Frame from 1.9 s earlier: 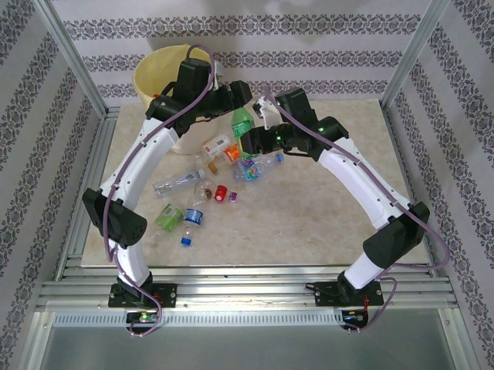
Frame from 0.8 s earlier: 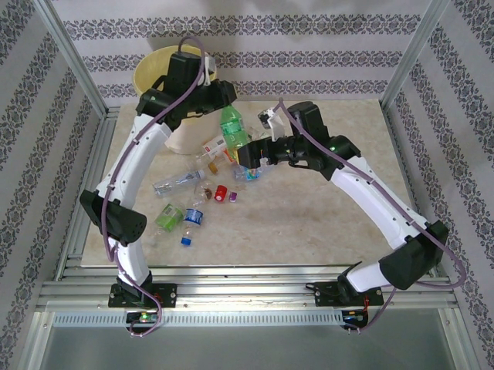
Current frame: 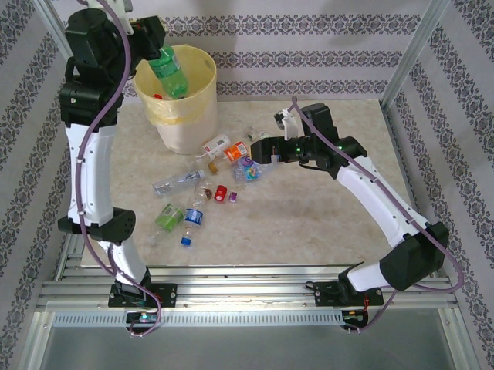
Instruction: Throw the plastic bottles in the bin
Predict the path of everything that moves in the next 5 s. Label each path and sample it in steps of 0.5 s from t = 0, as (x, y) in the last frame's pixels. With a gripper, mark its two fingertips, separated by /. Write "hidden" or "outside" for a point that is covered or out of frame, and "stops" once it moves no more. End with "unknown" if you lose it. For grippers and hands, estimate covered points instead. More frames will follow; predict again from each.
green soda bottle: (167, 69) (121, 13) (153, 29) (168, 59) (182, 90) (185, 96) stops
clear bottle with red label: (214, 192) (214, 192) (214, 192) (214, 192) (214, 192) (214, 192) (214, 192) (216, 192) (222, 193) (233, 182) (241, 156)
robot's left gripper: (145, 22)/(154, 21) outside outside (150, 44)/(180, 41) (132, 39)/(165, 43) (129, 76)/(161, 80) (123, 85)/(156, 88) (126, 89)/(158, 91) (130, 94)/(161, 94) (157, 105)/(184, 104) (179, 113)/(203, 105)
robot's right gripper: (251, 152)/(271, 150) (252, 151)/(273, 149) (249, 149)/(270, 149) (231, 181)/(253, 179) (233, 198)/(251, 188) (225, 196)/(240, 185) (223, 200)/(236, 189) (226, 204)/(233, 198) (233, 212)/(238, 208) (240, 203)/(245, 199) (248, 173)/(254, 170)

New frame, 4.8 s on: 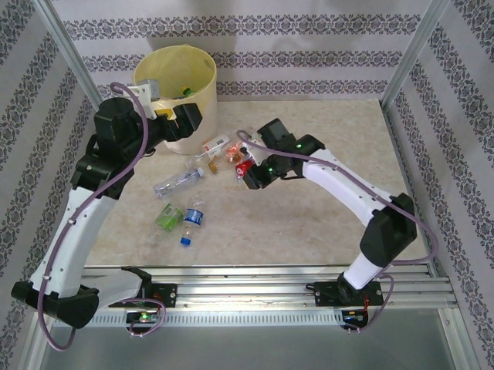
clear bottle with red label: (241, 163) (242, 147) (243, 137) (241, 138) (240, 138) (206, 101) (164, 55) (128, 15) (133, 25) (181, 91) (180, 94)
robot's left gripper: (172, 112)/(198, 108) (198, 118)/(219, 108) (214, 121)/(234, 108) (230, 123)/(245, 113) (234, 120)/(244, 114) (200, 102)/(211, 96) (135, 39)/(152, 34) outside outside (153, 56)/(180, 52) (123, 30)/(156, 28)
robot's right gripper: (247, 183)/(252, 179) (246, 164)/(251, 161) (242, 159)/(248, 156) (241, 161)/(247, 157) (236, 162)/(247, 155) (240, 162)/(261, 153) (255, 161)/(278, 158) (259, 161)/(282, 159) (256, 161)/(278, 160) (261, 165)/(282, 178) (259, 155)/(277, 172)

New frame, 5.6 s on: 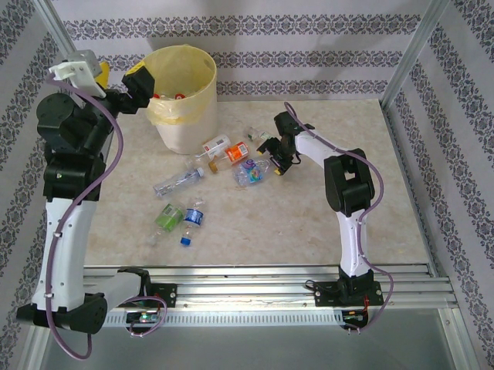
clear bottle with multicolored label: (255, 171) (258, 164) (261, 158) (261, 151) (259, 144) (259, 140) (259, 138) (259, 137) (258, 137) (256, 137) (252, 139)
robot's left gripper: (107, 65)/(143, 64) (127, 84)/(159, 83) (178, 116)/(204, 116) (207, 128)/(227, 120) (224, 138)/(242, 126) (234, 143)/(250, 130) (236, 141)/(244, 134) (237, 138)/(241, 134) (238, 137)/(240, 135) (233, 137)/(244, 130) (226, 140)/(242, 128)
robot's right gripper: (262, 155)/(275, 169) (268, 165)/(275, 173) (273, 155)/(279, 164) (274, 137)/(279, 147) (272, 133)/(276, 143) (272, 130)/(276, 141) (274, 130)/(277, 141) (272, 129)/(275, 140) (272, 128)/(275, 139) (270, 128)/(273, 139) (267, 129)/(270, 139)

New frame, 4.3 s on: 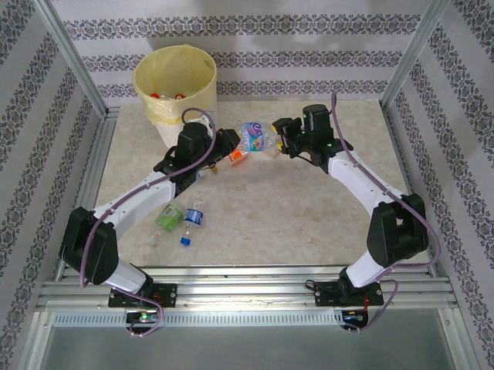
clear bottle with multicolored label: (258, 136) (254, 138) (250, 140) (242, 137) (220, 117) (196, 93) (168, 54) (152, 34) (184, 86) stops
robot's left gripper: (238, 137)/(239, 135) (229, 137)/(245, 125) (215, 144)/(233, 132) (227, 142)/(238, 131) (228, 136)/(233, 132) (175, 90)/(183, 86) (127, 35)/(139, 33) (139, 36)/(150, 35) (130, 55)/(161, 46) (109, 83)/(143, 77) (110, 99)/(143, 93)
robot's right gripper: (272, 128)/(275, 139) (268, 128)/(270, 139) (263, 130)/(265, 141) (260, 130)/(262, 140) (258, 125)/(263, 142) (261, 123)/(270, 145) (263, 128)/(276, 148) (267, 128)/(281, 148) (238, 156)/(257, 171) (189, 188)/(212, 196) (190, 205)/(211, 211)

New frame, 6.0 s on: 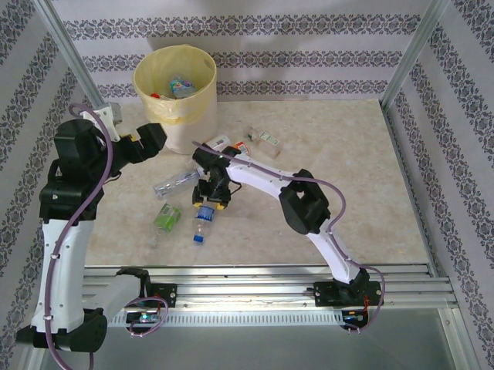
water bottle with blue label and cap: (205, 218) (212, 170) (218, 123) (213, 134) (208, 143) (203, 134) (176, 81) (146, 14) (161, 23) (183, 76) (185, 77)
robot's left gripper: (134, 136)/(161, 129) (147, 139)/(170, 134) (184, 145)/(204, 147) (194, 138)/(215, 145) (202, 142)/(217, 147) (204, 140)/(215, 144) (175, 88)/(189, 90) (127, 2)/(145, 3) (151, 36)/(178, 32) (138, 60)/(168, 55) (139, 144)/(170, 140)
robot's right gripper: (200, 205)/(215, 207) (218, 133)/(234, 138) (217, 103)/(233, 108) (207, 120)/(222, 122) (202, 127)/(217, 128) (204, 126)/(225, 127) (262, 94)/(288, 99) (270, 105)/(295, 113) (266, 108)/(289, 117) (262, 113)/(283, 122) (259, 123)/(280, 132)

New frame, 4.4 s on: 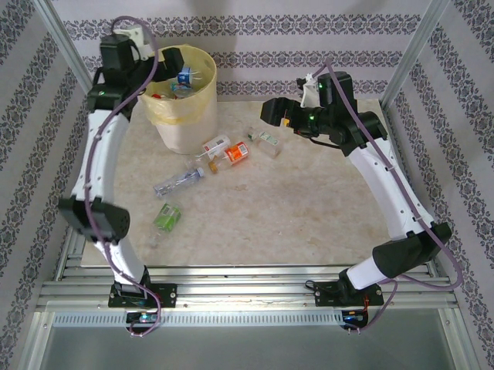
clear bottle with lime green label: (165, 222) (165, 222) (165, 222) (165, 222) (165, 222) (169, 224) (174, 225) (172, 163) (169, 85) (167, 76) (165, 84)
robot's left gripper: (147, 61)/(176, 55) (137, 124)/(167, 121) (153, 199)/(183, 197) (156, 212)/(185, 214) (162, 210)/(186, 214) (163, 215)/(182, 218) (168, 216)/(181, 217) (172, 182)/(184, 181) (159, 85)/(172, 84) outside (136, 23)/(155, 21)
robot's right gripper: (262, 113)/(284, 122) (259, 120)/(280, 129) (258, 127)/(279, 136) (260, 131)/(281, 139) (261, 133)/(281, 141) (261, 134)/(281, 142) (261, 135)/(281, 144) (261, 134)/(281, 143) (260, 134)/(280, 142) (263, 132)/(282, 141) (258, 127)/(278, 136)

